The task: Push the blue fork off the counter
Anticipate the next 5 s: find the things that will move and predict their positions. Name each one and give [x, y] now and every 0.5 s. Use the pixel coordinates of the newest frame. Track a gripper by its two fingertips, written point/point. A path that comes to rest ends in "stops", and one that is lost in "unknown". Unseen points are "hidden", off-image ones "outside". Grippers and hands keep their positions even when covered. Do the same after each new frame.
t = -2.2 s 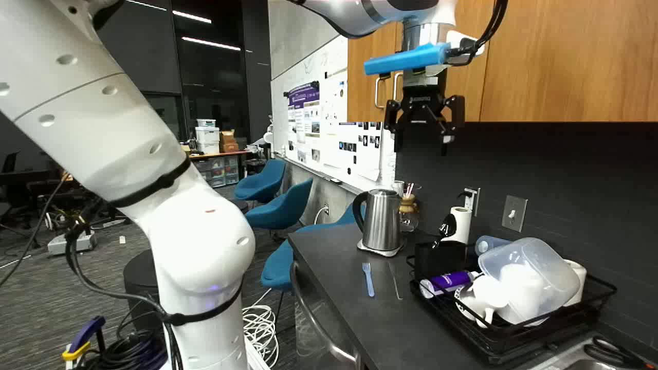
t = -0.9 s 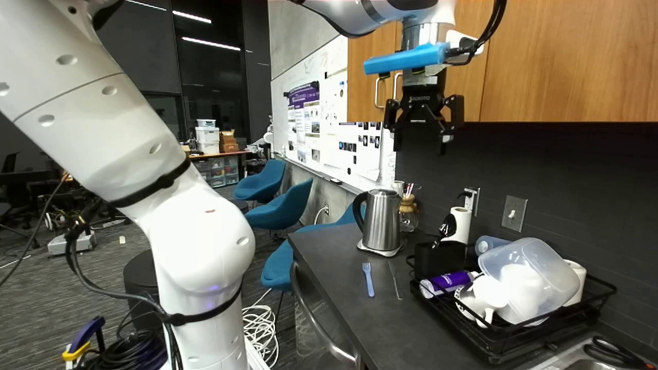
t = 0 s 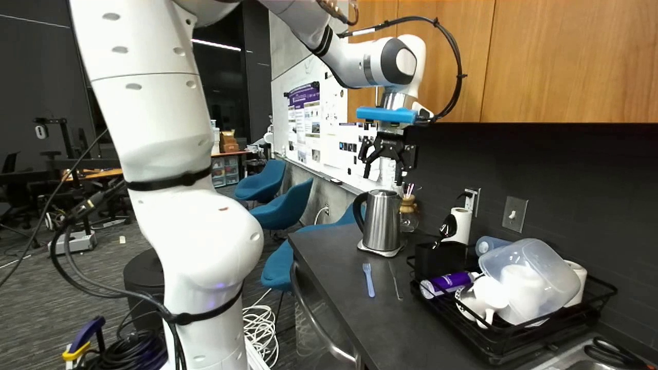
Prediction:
gripper: [398, 186]/[367, 179] [393, 212]/[365, 204] [379, 217]/[354, 209] [370, 229]/[348, 221] [369, 250]/[350, 240] [366, 249]/[349, 239] [364, 249]/[347, 240] [365, 252]/[347, 242] [368, 268]/[352, 257] [367, 275]/[359, 269] [367, 272]/[367, 272]

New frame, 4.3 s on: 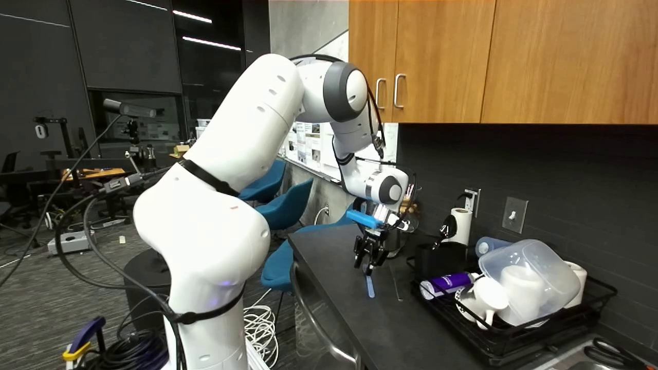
blue plastic fork: [369, 280] [369, 280] [369, 280] [369, 280] [369, 280] [366, 280] [364, 280] [361, 280] [360, 280] [357, 280] [350, 281]
gripper: [367, 275]/[356, 267] [366, 272]/[364, 272] [378, 274]/[378, 274] [380, 279]/[380, 279] [376, 277]/[376, 277] [371, 274]/[371, 274] [368, 274]/[368, 274] [364, 275]/[364, 275] [362, 275]/[362, 275] [360, 275]/[360, 275] [348, 276]/[348, 276]

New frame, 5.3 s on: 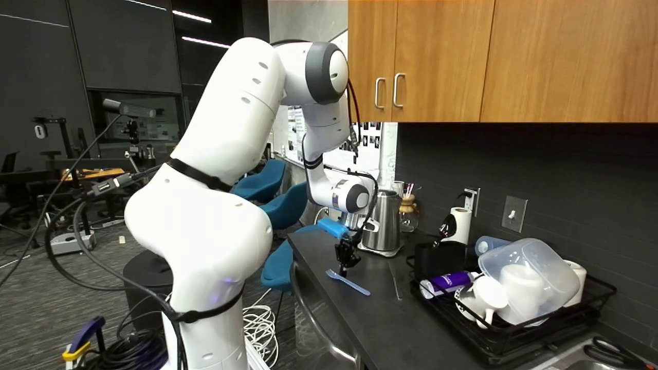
blue plastic fork: [347, 282] [345, 284] [342, 286] [341, 288] [341, 290] [324, 316] hidden hidden hidden hidden hidden
gripper: [342, 277]/[342, 277] [338, 278]/[338, 278] [328, 280]/[328, 280] [323, 282]/[323, 282] [322, 284]/[322, 284] [314, 308]/[314, 308] [302, 343]/[302, 336] [303, 346]/[303, 333] [307, 342]/[307, 325] [318, 325]/[314, 307] [323, 317]/[320, 299]

